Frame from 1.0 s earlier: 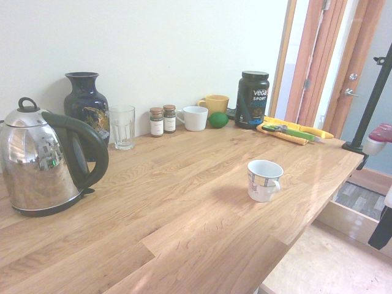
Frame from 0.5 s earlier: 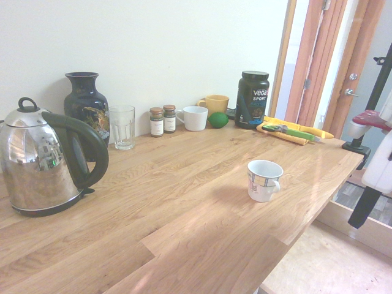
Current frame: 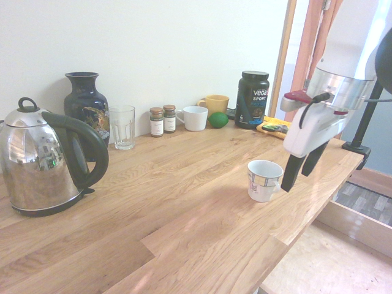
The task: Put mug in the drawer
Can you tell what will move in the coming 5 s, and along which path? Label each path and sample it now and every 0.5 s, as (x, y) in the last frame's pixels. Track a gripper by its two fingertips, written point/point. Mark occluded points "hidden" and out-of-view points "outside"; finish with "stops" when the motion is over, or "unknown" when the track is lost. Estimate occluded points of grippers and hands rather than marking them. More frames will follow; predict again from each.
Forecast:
white patterned mug: (265, 181) (265, 181) (265, 181) (265, 181) (265, 181) (265, 181) (266, 179) (271, 170) (281, 154) (308, 153) (349, 174)
robot gripper: (285, 190)/(305, 175) (243, 171)/(265, 159) (236, 191)/(259, 175) (240, 208)/(264, 189) (245, 204)/(261, 191) (249, 200)/(259, 192) (254, 195)/(257, 192) (257, 184)/(261, 181) (266, 168)/(270, 166) (292, 167)/(296, 165) (334, 188)/(337, 185)

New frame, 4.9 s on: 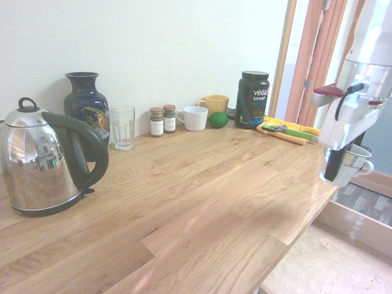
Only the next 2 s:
white patterned mug: (344, 164) (369, 211) (374, 253) (371, 274) (371, 279)
robot gripper: (328, 179)/(331, 176) (355, 225)/(358, 222) (362, 267)/(364, 263) (357, 288)/(360, 284) (356, 293)/(359, 288)

